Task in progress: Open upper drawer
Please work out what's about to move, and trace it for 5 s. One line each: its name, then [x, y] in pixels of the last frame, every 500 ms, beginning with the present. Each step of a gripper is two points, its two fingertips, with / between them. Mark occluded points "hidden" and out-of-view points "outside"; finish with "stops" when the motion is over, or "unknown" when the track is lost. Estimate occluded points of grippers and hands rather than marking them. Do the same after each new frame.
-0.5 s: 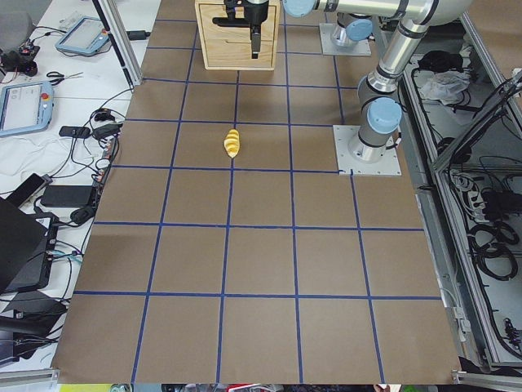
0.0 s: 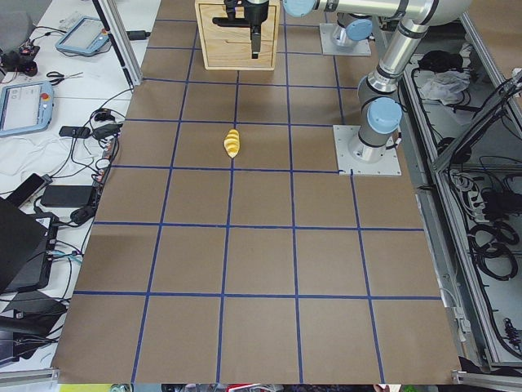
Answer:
wooden drawer with black handle: [237, 16] [237, 16] [237, 16] [237, 16] [237, 16] [237, 16] [237, 16] [237, 17] [237, 18] [237, 25] [236, 32]
black robot gripper: [254, 58]/[254, 53] [255, 58]/[255, 53] [255, 58]/[255, 53] [252, 58]/[252, 53] [245, 54]/[245, 50] [239, 49]/[239, 44] [232, 43]/[232, 39] [232, 44]/[232, 40] [232, 45]/[232, 42] [230, 53]/[230, 50] [228, 63]/[228, 59]

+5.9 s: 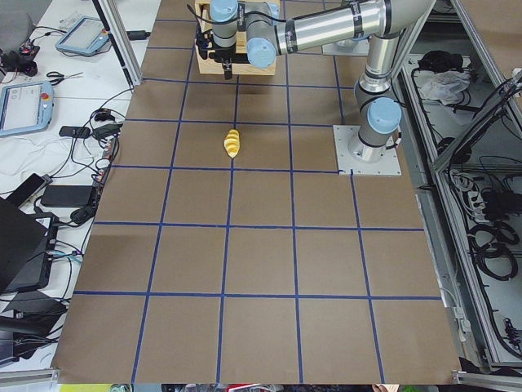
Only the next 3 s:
black robot gripper: [228, 79]/[228, 75] [237, 68]/[237, 64] [240, 62]/[240, 58] [241, 56]/[242, 52] stops

